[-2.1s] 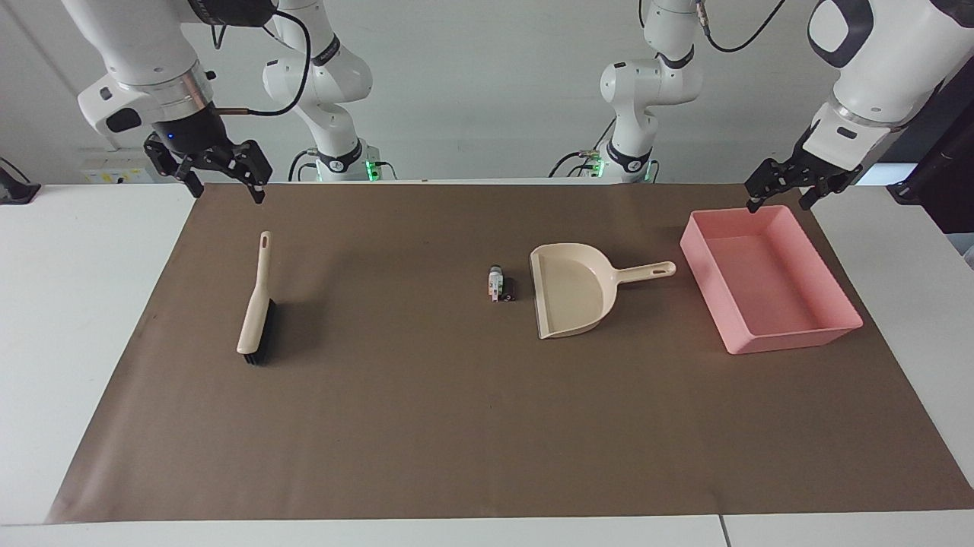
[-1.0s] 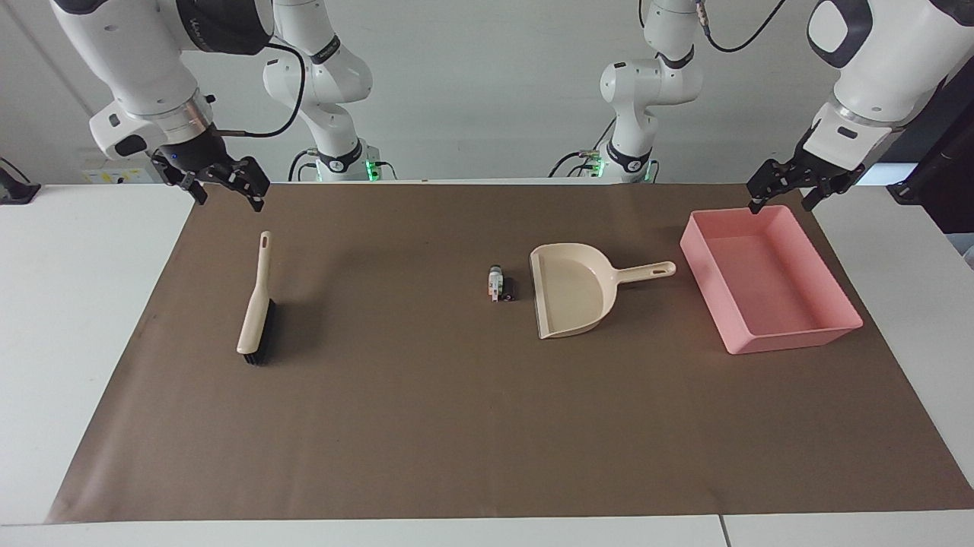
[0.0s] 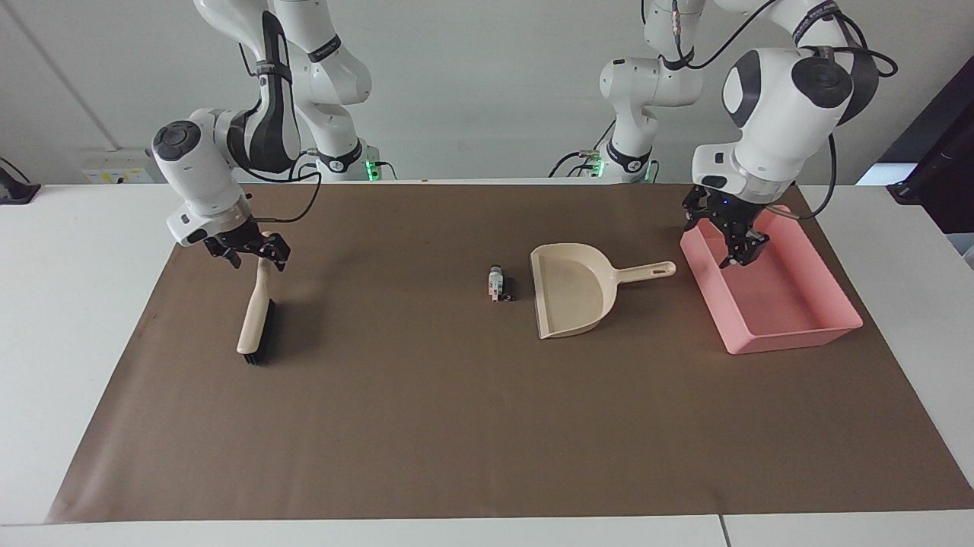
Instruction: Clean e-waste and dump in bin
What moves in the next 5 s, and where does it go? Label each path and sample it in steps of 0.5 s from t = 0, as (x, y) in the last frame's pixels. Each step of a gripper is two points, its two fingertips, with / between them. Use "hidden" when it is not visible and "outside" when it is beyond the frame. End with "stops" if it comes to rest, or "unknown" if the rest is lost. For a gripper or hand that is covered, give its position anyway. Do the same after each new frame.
beige hand brush: (257, 304) (257, 304) (257, 304) (256, 305) (267, 307) (318, 298) (393, 281) (436, 265) (474, 270) (529, 270) (572, 260)
small electronic component: (498, 284) (498, 284) (498, 284) (498, 284) (498, 284) (498, 284) (498, 284) (498, 284) (508, 283) (546, 280) (582, 278)
robot's left gripper: (691, 230)/(724, 264) (664, 248)/(680, 283) (638, 256)/(650, 289) (627, 257)/(639, 288) (624, 261)/(636, 288) (625, 271)/(631, 283) (639, 268)/(644, 279) (639, 267)/(643, 279) (630, 271)/(633, 283) stops
robot's right gripper: (240, 266)/(281, 269) (242, 266)/(282, 267) (247, 265)/(284, 266) (261, 268)/(275, 269) (265, 270)/(277, 270) (321, 259)/(333, 259) (390, 240)/(401, 240) (431, 224)/(442, 224) (454, 231)/(464, 230) (519, 236)/(529, 235) (556, 226)/(566, 223)

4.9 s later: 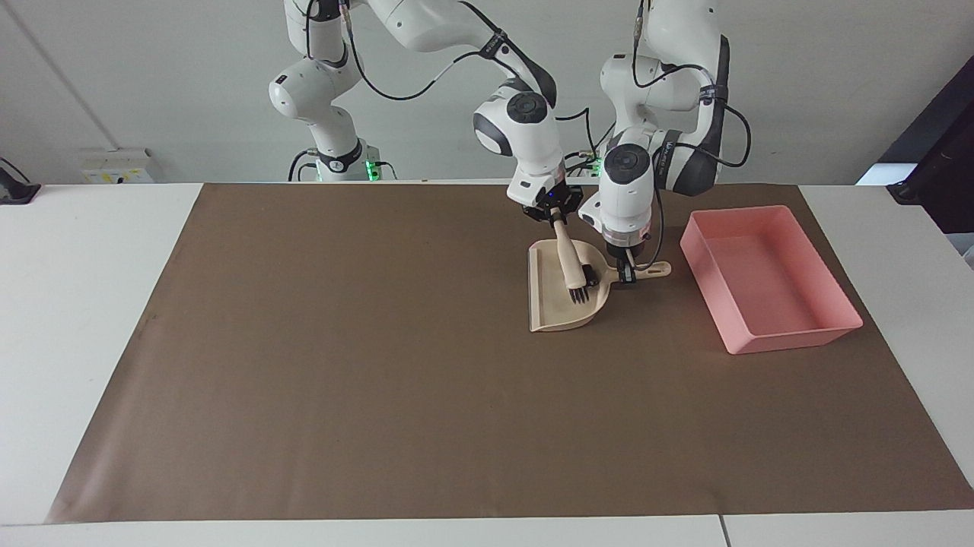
beige hand brush: (571, 260) (554, 250) (471, 236) (327, 280) (249, 296) (238, 296) (244, 294) stops
beige dustpan: (580, 283) (588, 288) (599, 289) (645, 281) (745, 270) (811, 259) (804, 270) (801, 273) (813, 259) (821, 246) (783, 245)
small electronic component: (580, 277) (589, 281) (598, 282) (643, 274) (739, 263) (808, 250) (784, 267) (734, 282) (721, 277) (721, 281) hidden
robot's left gripper: (623, 271)/(625, 283) (634, 277)/(637, 289) (638, 277)/(642, 288) (693, 263)/(699, 275) (808, 247)/(817, 260) (875, 234)/(883, 247) (860, 242)/(866, 256) (851, 240)/(860, 253) (866, 211)/(875, 225) (875, 187)/(885, 201) (839, 195)/(849, 208)
robot's right gripper: (554, 226)/(564, 223) (553, 217)/(563, 214) (467, 186)/(479, 185) (313, 234)/(326, 234) (247, 252)/(260, 252) (244, 256)/(255, 256) (249, 255)/(261, 255) (249, 255)/(261, 255) (250, 256)/(261, 255) (229, 256)/(268, 254) (213, 262)/(263, 257)

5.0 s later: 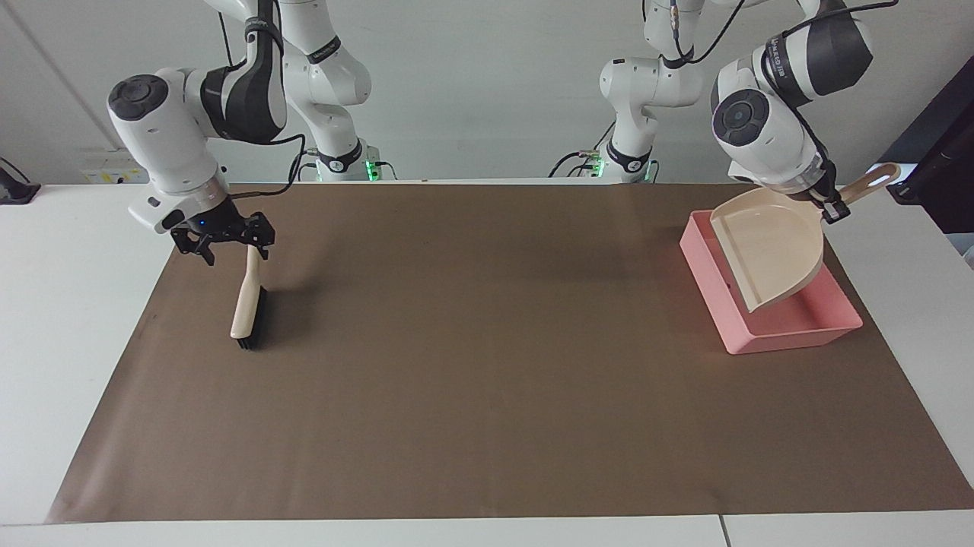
beige dustpan: (781, 245) (684, 264) (615, 273) (599, 282) (592, 285) stops
robot's left gripper: (834, 197)/(843, 211) (738, 238)/(744, 251) (657, 262)/(659, 275) (641, 275)/(642, 288) (634, 275)/(637, 288) (636, 252)/(660, 280) (641, 246)/(679, 265) (641, 246)/(679, 265) (645, 247)/(685, 264) (672, 248)/(715, 264) (726, 242)/(771, 241)
robot's right gripper: (214, 262)/(264, 257) (204, 241)/(261, 241) (168, 177)/(224, 186) (178, 180)/(233, 187) (178, 179)/(233, 187) (181, 179)/(236, 187) (183, 178)/(239, 185) stops

